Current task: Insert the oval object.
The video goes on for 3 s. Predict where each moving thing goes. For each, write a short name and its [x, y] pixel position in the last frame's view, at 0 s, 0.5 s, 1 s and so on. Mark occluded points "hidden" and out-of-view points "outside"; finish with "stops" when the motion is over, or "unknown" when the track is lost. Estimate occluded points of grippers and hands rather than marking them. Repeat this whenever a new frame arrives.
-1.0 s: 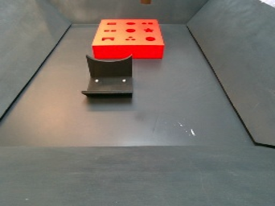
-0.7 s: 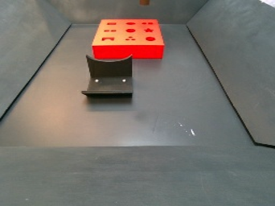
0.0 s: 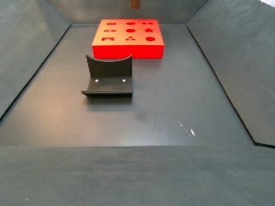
brown oval peg: [135, 4] [129, 6] [128, 9] [129, 11] [130, 12] stops

